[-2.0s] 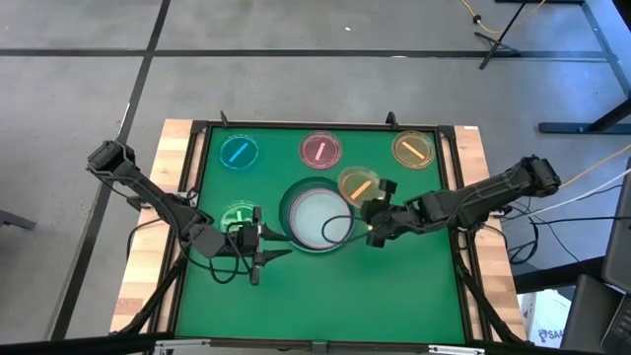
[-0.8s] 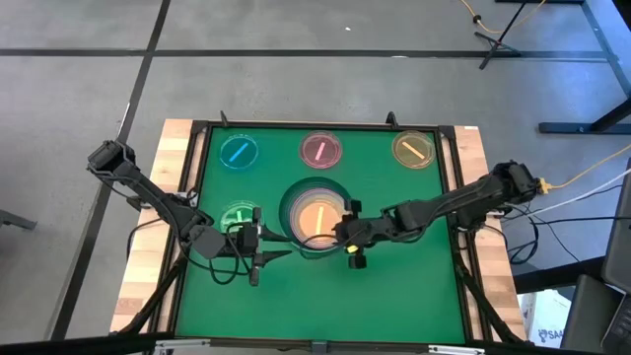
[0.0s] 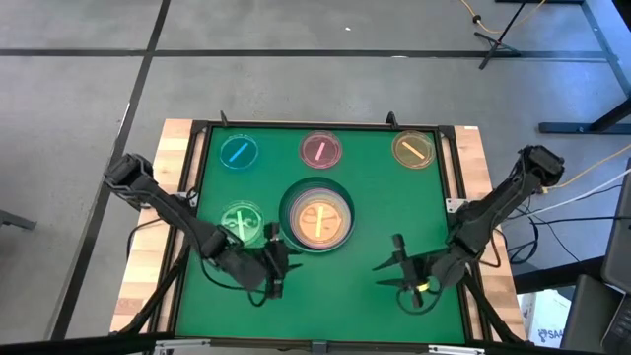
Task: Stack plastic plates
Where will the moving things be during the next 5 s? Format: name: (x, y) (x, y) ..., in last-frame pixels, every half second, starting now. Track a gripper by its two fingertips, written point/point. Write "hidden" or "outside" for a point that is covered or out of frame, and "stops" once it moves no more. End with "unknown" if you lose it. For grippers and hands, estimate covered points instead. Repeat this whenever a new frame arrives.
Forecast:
translucent green plate: (241, 222) (241, 222) (239, 219) (241, 218) (245, 217) (248, 216) (270, 215) (295, 214) (318, 213) stops
robot's left gripper: (302, 255)/(302, 264) (260, 247)/(263, 254) (247, 238)/(251, 244) (246, 236)/(249, 242) (248, 237)/(248, 238) (254, 235)/(254, 235) (283, 230)/(283, 230) (318, 236)/(318, 236) (319, 234)/(319, 234) (318, 235)/(319, 242) (286, 215)/(288, 221)
robot's right gripper: (376, 282)/(373, 271) (375, 278)/(373, 267) (373, 270)/(372, 260) stops

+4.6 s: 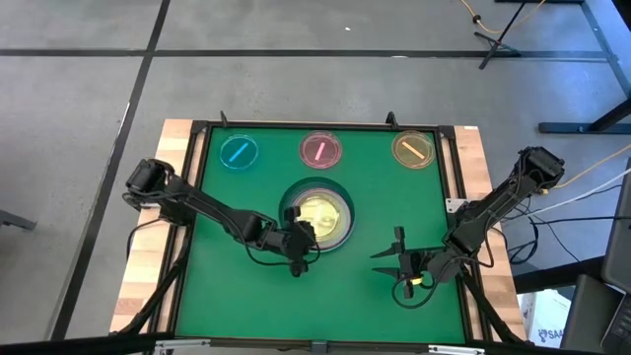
translucent blue plate: (239, 152) (239, 152) (239, 152) (239, 152) (239, 152) (238, 152) (244, 147) (270, 159) (310, 188) (317, 210) (319, 213)
robot's left gripper: (316, 237)/(317, 243) (281, 210)/(283, 216) (256, 179)/(260, 184) (249, 163)/(252, 168) (248, 162)/(252, 166) (251, 162)/(252, 164) (252, 161)/(252, 161) (277, 177)/(277, 177) (308, 206)/(308, 206) (315, 230)/(316, 230) (316, 233)/(316, 234)
robot's right gripper: (372, 269)/(371, 258) (372, 269)/(371, 258) (372, 268)/(371, 258) (369, 257)/(368, 247) stops

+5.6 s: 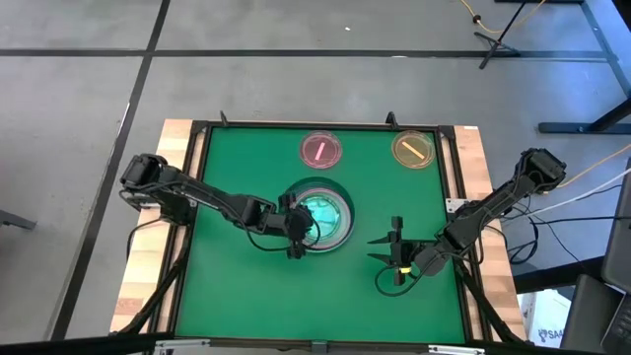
translucent pink plate: (320, 150) (320, 150) (320, 150) (320, 150) (320, 150) (320, 150) (321, 150) (323, 151) (324, 152) (328, 145) (326, 173)
robot's left gripper: (310, 223)/(311, 229) (310, 192)/(313, 198) (301, 158)/(307, 163) (294, 144)/(300, 147) (298, 146)/(304, 148) (301, 142)/(307, 143) (302, 147)/(307, 148) (304, 148)/(305, 148) (306, 143)/(306, 143) (310, 133)/(310, 133) (312, 154)/(312, 154)
robot's right gripper: (368, 253)/(368, 243) (368, 251)/(368, 241) (364, 242)/(365, 232) (363, 239)/(364, 230) stops

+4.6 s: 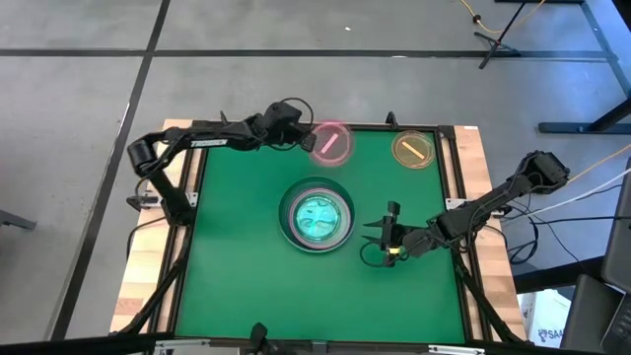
translucent pink plate: (329, 143) (325, 180) (317, 213) stops
robot's left gripper: (311, 131)/(311, 131) (311, 164)/(311, 164) (309, 191)/(309, 191) (305, 188)/(307, 193) (319, 217)/(320, 225) (315, 246)/(315, 255) (307, 251)/(307, 260) stops
robot's right gripper: (363, 235)/(364, 226) (363, 237)/(364, 227) (363, 236)/(364, 227) (363, 236)/(364, 226) (364, 236)/(365, 227) (363, 228)/(366, 219) (372, 189)/(376, 181) (388, 167)/(394, 161) (395, 167)/(401, 163) (394, 161)/(400, 157) (396, 159)/(398, 158)

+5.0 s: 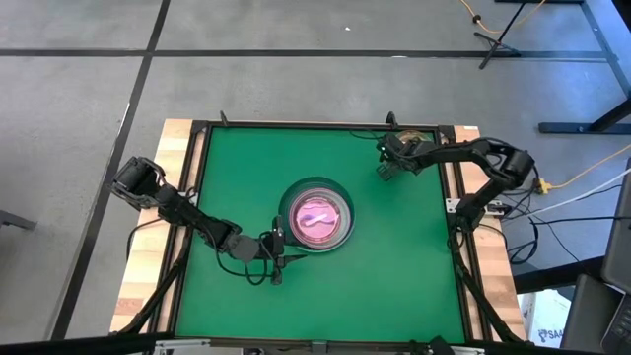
translucent orange plate: (413, 149) (395, 146) (360, 166) (330, 193) (320, 210) stops
robot's left gripper: (307, 247)/(307, 256) (307, 246)/(307, 255) (307, 246)/(307, 254) (306, 251)/(305, 260) (295, 258)/(294, 268) (296, 256)/(295, 266) (297, 253)/(297, 262) (302, 224)/(303, 234) (282, 208)/(282, 211) (264, 195)/(264, 195) (255, 198)/(255, 198)
robot's right gripper: (396, 159)/(398, 158) (388, 156)/(388, 156) (357, 179)/(357, 179) (337, 211)/(337, 211) (327, 229)/(327, 229) (326, 232)/(327, 226) (331, 229)/(331, 218) (364, 213)/(365, 202) (388, 206)/(389, 197) (400, 206)/(400, 205) (403, 215)/(403, 215)

